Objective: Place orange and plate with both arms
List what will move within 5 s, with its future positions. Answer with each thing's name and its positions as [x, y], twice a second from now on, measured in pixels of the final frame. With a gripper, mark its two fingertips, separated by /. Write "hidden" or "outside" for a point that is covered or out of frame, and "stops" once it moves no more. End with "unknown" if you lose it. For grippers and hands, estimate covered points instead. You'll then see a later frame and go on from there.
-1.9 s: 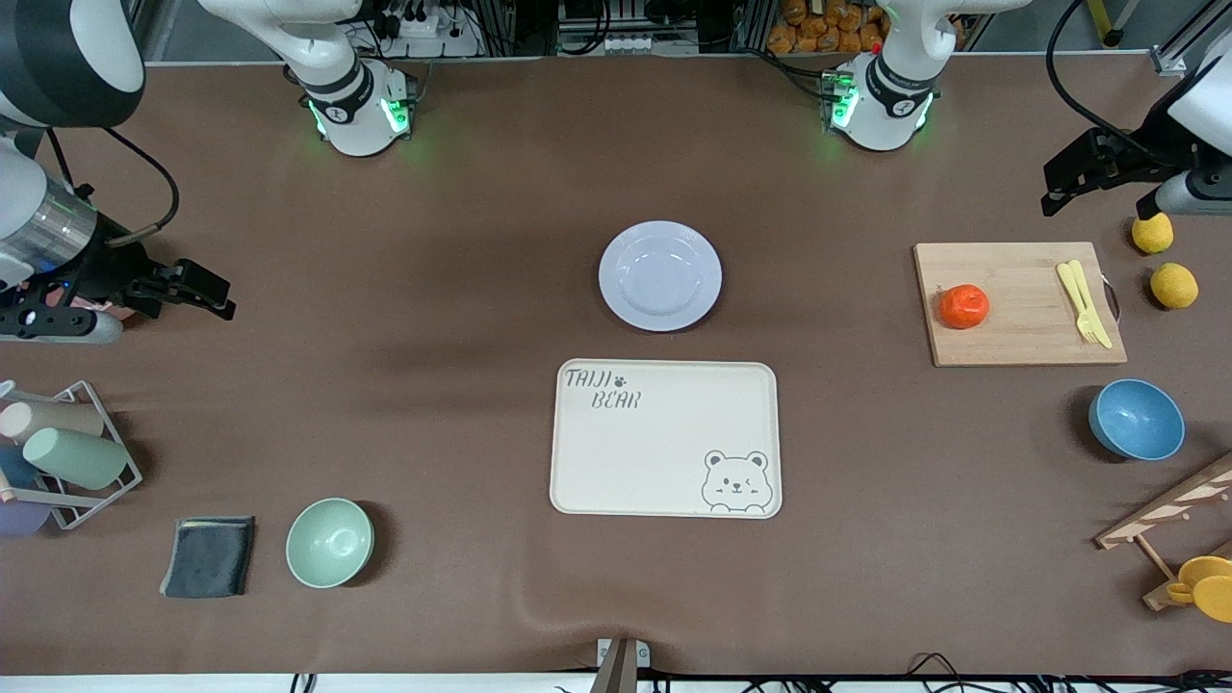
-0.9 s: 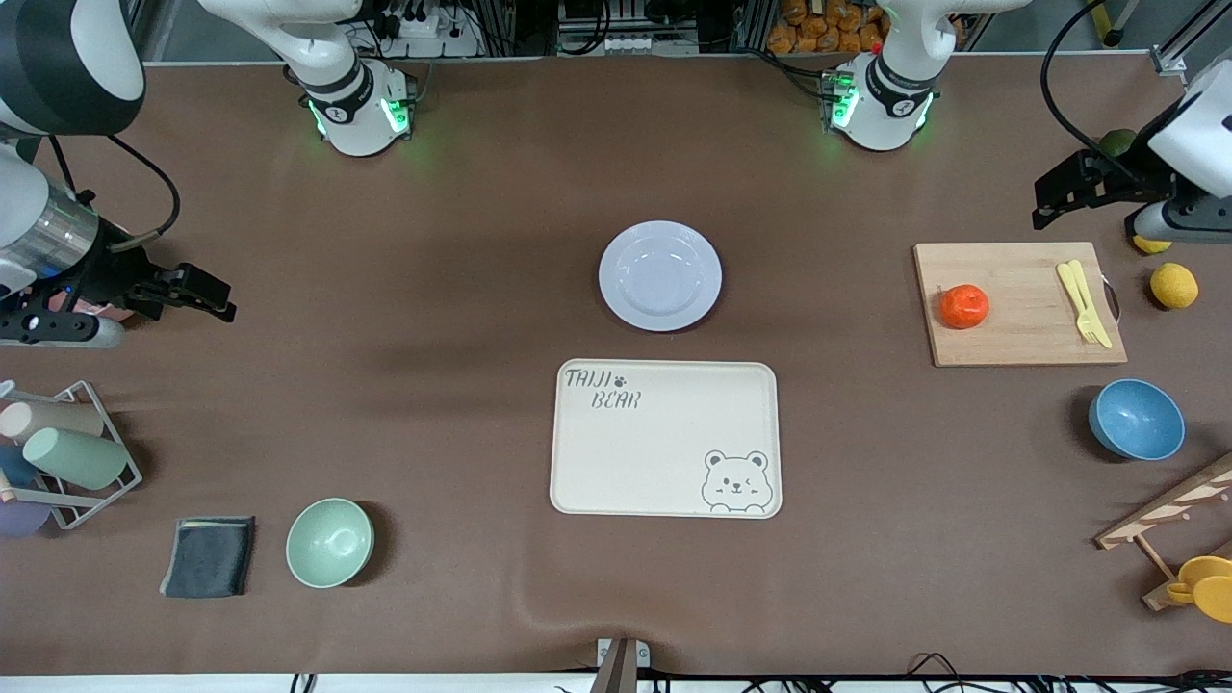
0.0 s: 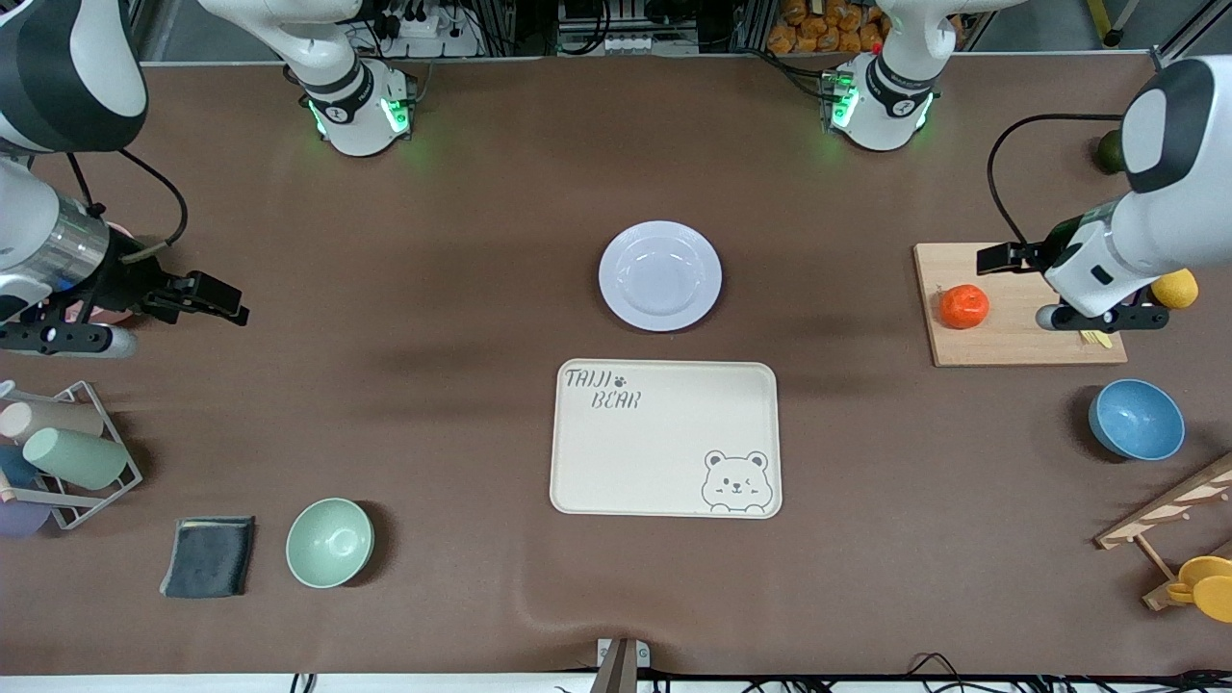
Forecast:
orange: [964, 306] [964, 306] [964, 306] [964, 306] [964, 306] [963, 307] [959, 308] [965, 315] [927, 323] hidden hidden
robot's left gripper: [981, 269]/[1044, 268] [963, 288]/[1022, 286] [952, 298]/[1006, 294] [944, 300]/[995, 296] [945, 302]/[996, 298] [944, 307]/[994, 304] [937, 308]/[982, 306] [947, 316]/[985, 315] [910, 325]/[952, 322] [793, 318]/[833, 310] [687, 286]/[726, 278]
robot's right gripper: [179, 317]/[243, 319] [191, 318]/[253, 320] [225, 324]/[280, 325] [261, 331]/[310, 333] [317, 343]/[360, 345] [368, 350]/[407, 351] [394, 346]/[422, 347] [414, 345]/[435, 344] [432, 344]/[453, 344] stops

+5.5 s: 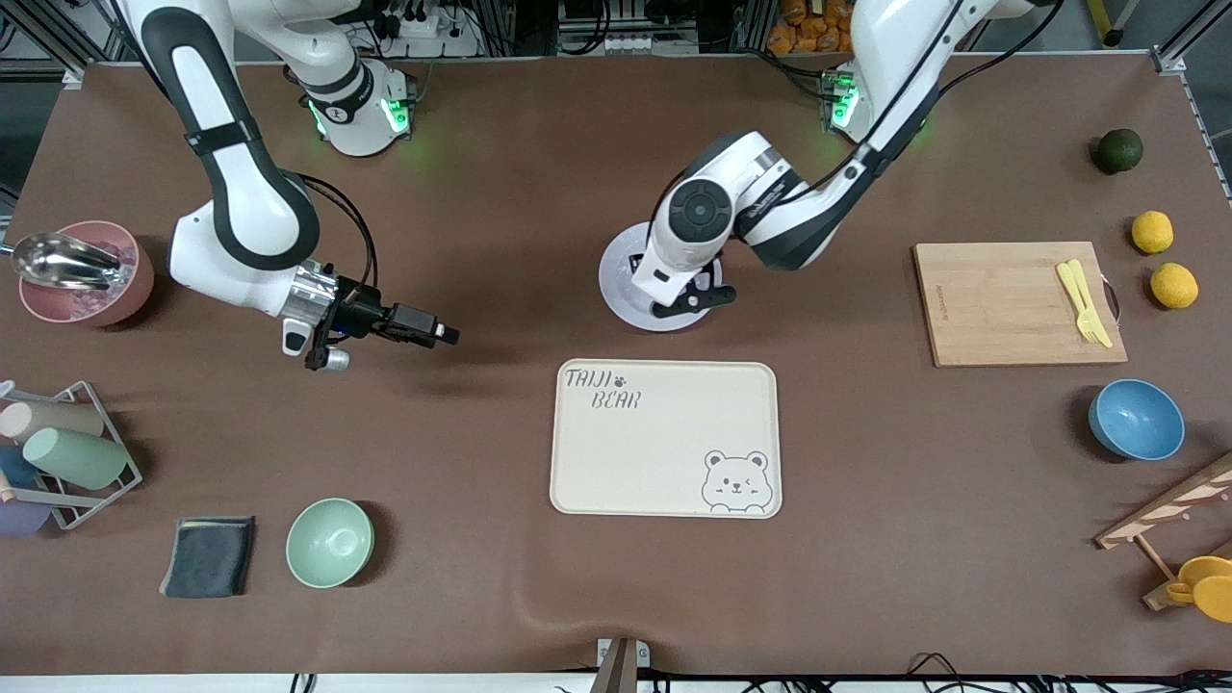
robot's left gripper: [651, 270]/[688, 262] [631, 273]/[665, 263] [621, 272]/[664, 259] [629, 305]/[679, 286] [743, 382]/[796, 355] [858, 406]/[915, 380] [944, 389]/[1010, 373] [1009, 306]/[1086, 298] [1033, 241]/[1116, 247] [1020, 216]/[1101, 226] [1009, 226]/[1089, 236]
robot's right gripper: [436, 342]/[458, 338] [437, 342]/[459, 338] [439, 341]/[461, 336] [451, 341]/[471, 336] [493, 329]/[512, 323] [536, 305]/[554, 300] [567, 295]/[582, 290] [588, 286]/[600, 281] [595, 281]/[606, 277] [603, 276]/[612, 273] [616, 268]/[617, 267]

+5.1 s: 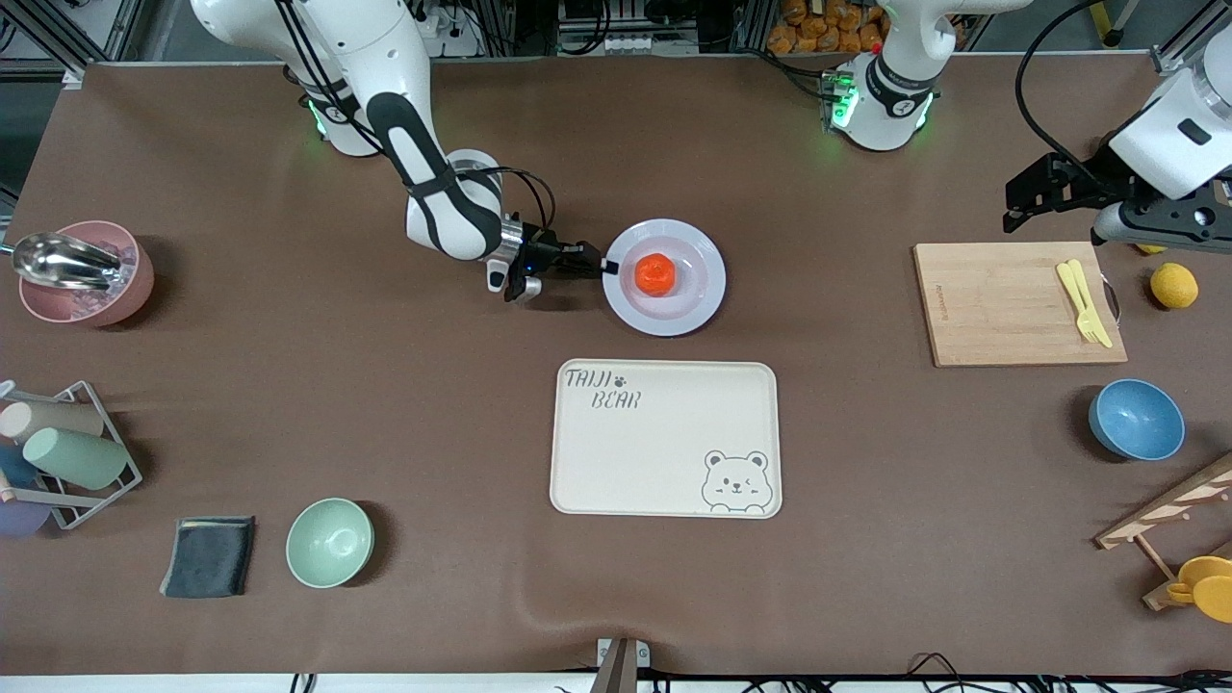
orange: [654, 275] [668, 293] [688, 332] [685, 394] [681, 445] stops
white plate: [664, 277] [671, 288] [683, 316] [681, 376] [679, 425] stops
robot's left gripper: [1008, 228]/[1089, 238] [1007, 231]/[1087, 240] [1002, 239]/[1081, 247] [986, 237]/[1067, 247] [988, 245]/[1068, 254] stops
robot's right gripper: [616, 269]/[618, 268] [623, 277]/[624, 277] [632, 298]/[633, 298] [630, 374]/[631, 374] [632, 402]/[633, 402] [627, 405]/[633, 405] [617, 403]/[628, 406] [587, 417]/[600, 422] [545, 423]/[560, 429] [455, 432]/[473, 439] [387, 428]/[408, 435]

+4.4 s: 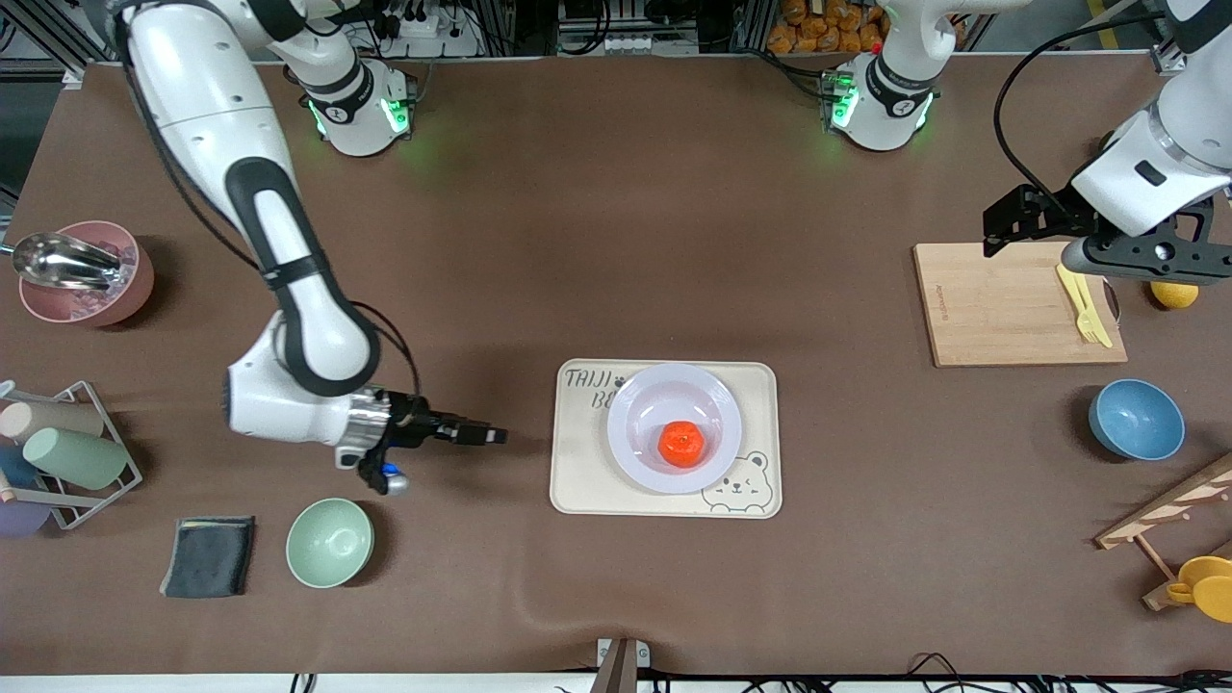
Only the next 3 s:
robot's left gripper: [989, 252]/[1068, 261] [989, 252]/[1068, 261] [989, 253]/[1067, 262] [988, 253]/[1067, 262] [989, 253]/[1068, 262] [1015, 255]/[1097, 261] [1016, 251]/[1098, 257]
robot's right gripper: [487, 429]/[503, 436] [405, 430]/[426, 438] [321, 407]/[357, 407] [204, 348]/[257, 343] [124, 301]/[187, 297] [118, 295]/[182, 292] [93, 297]/[163, 295]

